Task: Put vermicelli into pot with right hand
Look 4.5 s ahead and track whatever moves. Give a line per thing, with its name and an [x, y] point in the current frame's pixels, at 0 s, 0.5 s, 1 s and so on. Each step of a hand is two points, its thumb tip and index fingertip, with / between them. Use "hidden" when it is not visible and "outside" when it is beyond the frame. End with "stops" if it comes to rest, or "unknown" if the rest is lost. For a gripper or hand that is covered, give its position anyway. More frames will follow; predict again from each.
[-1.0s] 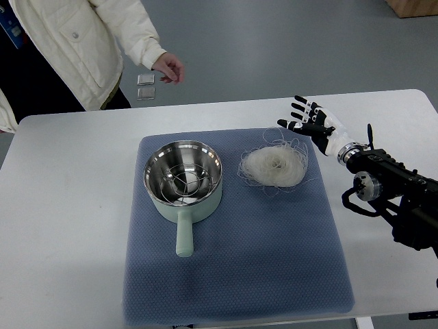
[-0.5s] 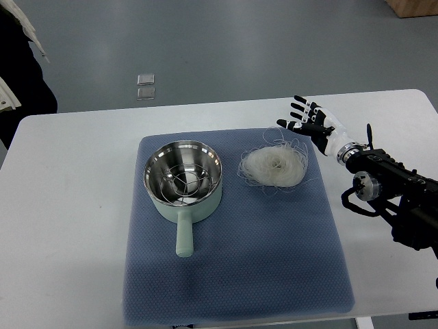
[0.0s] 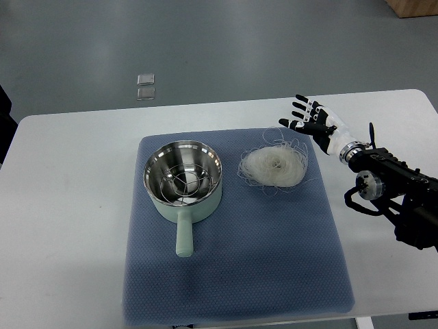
white vermicelli bundle: [274, 166] [274, 166] [274, 166] [274, 166] [274, 166] [277, 166] [266, 136] [201, 111] [178, 159] [177, 174]
robot right hand: [279, 121]/[292, 113] [277, 119]/[288, 110] [269, 124]/[272, 87] [271, 149]/[257, 110] [274, 180]/[243, 146] [277, 182]/[254, 154] [261, 146]/[248, 115] [197, 119]/[182, 80] [188, 147]/[152, 113] [193, 129]/[157, 85]

